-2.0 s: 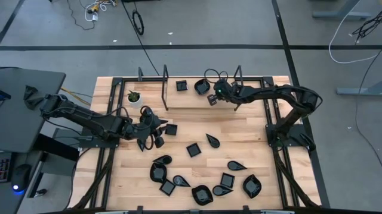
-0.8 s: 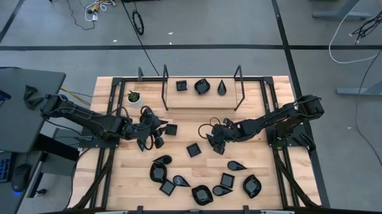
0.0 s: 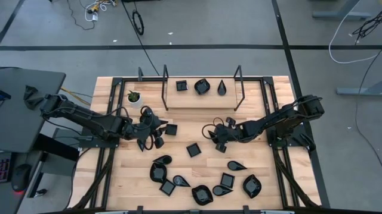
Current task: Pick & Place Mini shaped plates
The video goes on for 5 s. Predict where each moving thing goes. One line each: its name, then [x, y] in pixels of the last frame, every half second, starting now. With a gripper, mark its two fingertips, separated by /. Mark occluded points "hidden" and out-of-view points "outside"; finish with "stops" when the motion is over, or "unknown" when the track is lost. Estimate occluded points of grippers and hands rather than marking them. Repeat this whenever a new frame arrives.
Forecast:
robot's right gripper: [215, 135]/[216, 134] [215, 136]/[215, 135] [218, 138]/[220, 136] [215, 137]/[216, 135] [215, 136]/[215, 136] [214, 132]/[214, 132] [213, 110]/[213, 110] [222, 86]/[222, 86] [223, 86]/[223, 86] [217, 85]/[217, 85] [221, 78]/[221, 78]

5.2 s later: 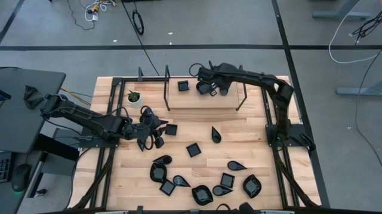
robot's right gripper: [224, 82]/[224, 82] [225, 84]/[225, 84] [226, 86]/[226, 86] [225, 87]/[226, 86] [222, 87]/[224, 85] [220, 92]/[221, 91] [222, 93]/[222, 93] [219, 93]/[220, 93] [219, 92]/[219, 92] [216, 90]/[216, 89] [208, 118]/[208, 118]

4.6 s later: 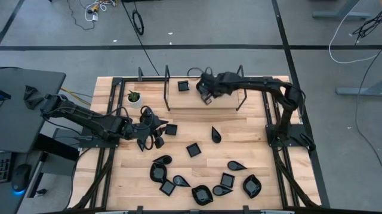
robot's right gripper: [213, 93]/[213, 93] [212, 122]/[212, 122] [221, 129]/[222, 128] [216, 134]/[219, 131] [215, 135]/[216, 133] [209, 124]/[209, 124] [219, 88]/[219, 88] [220, 87]/[220, 87] [222, 86]/[222, 86] stops

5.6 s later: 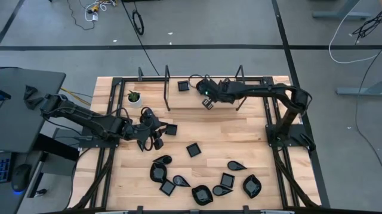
black leaf-shaped dish: [252, 186] [252, 186] [252, 186] [252, 186] [252, 186] [252, 186] [252, 187] [251, 188] [247, 187] [221, 165] [201, 107]
robot's right gripper: [212, 94]/[214, 93] [204, 127]/[204, 127] [216, 157]/[216, 157] [198, 166]/[198, 165] [219, 199]/[216, 193] [259, 179]/[258, 171] [254, 182]/[256, 176] [252, 181]/[253, 180] [253, 181]/[253, 181] [220, 162]/[220, 162] [199, 91]/[199, 91]

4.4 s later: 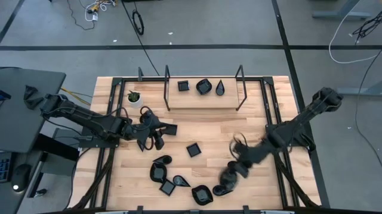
black leaf-shaped dish: [229, 179] [200, 115] [204, 82] [205, 83] [205, 85] stops
robot's right gripper: [230, 172]/[230, 172] [199, 102]/[199, 102] [208, 77]/[208, 77] [209, 78]/[209, 78] [208, 81]/[209, 81] [208, 80]/[210, 78] [204, 77]/[208, 75] [209, 82]/[209, 82] [210, 79]/[210, 79] [208, 82]/[208, 81] [188, 92]/[188, 92]

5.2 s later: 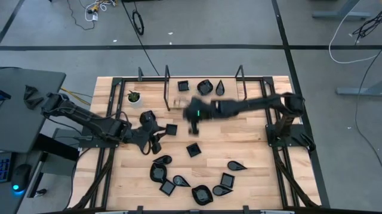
black square dish: [193, 150] [193, 150] [194, 149] [195, 147] [195, 143] [195, 142] [194, 141] [188, 130] [181, 103] [183, 86] [184, 86]
robot's right gripper: [183, 117]/[183, 117] [193, 159]/[193, 156] [196, 160]/[194, 156] [195, 156]/[194, 154] [194, 152]/[193, 150] [194, 150]/[193, 147] [194, 147]/[194, 146] [190, 144]/[190, 144] [181, 101]/[181, 101] [183, 88]/[183, 88] [182, 91]/[182, 90]

